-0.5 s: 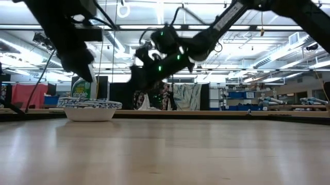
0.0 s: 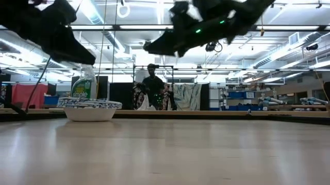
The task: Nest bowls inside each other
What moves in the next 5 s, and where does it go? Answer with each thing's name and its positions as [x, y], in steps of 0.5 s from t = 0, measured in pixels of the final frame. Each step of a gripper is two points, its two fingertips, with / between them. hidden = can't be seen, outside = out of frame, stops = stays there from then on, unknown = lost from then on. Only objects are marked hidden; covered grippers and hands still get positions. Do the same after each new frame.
robot's left gripper: [94, 63]/[95, 60] [91, 59]/[90, 54] [88, 44]/[84, 38] [77, 33]/[75, 31] [75, 21]/[75, 21] [78, 12]/[78, 12] [77, 37]/[76, 37] outside stops
robot's right gripper: [143, 50]/[146, 53] [197, 23]/[198, 28] [235, 34]/[234, 40] [254, 37]/[252, 44] [264, 27]/[261, 32] [250, 26]/[246, 32] [258, 8]/[254, 15] [256, 12]/[252, 20] stops

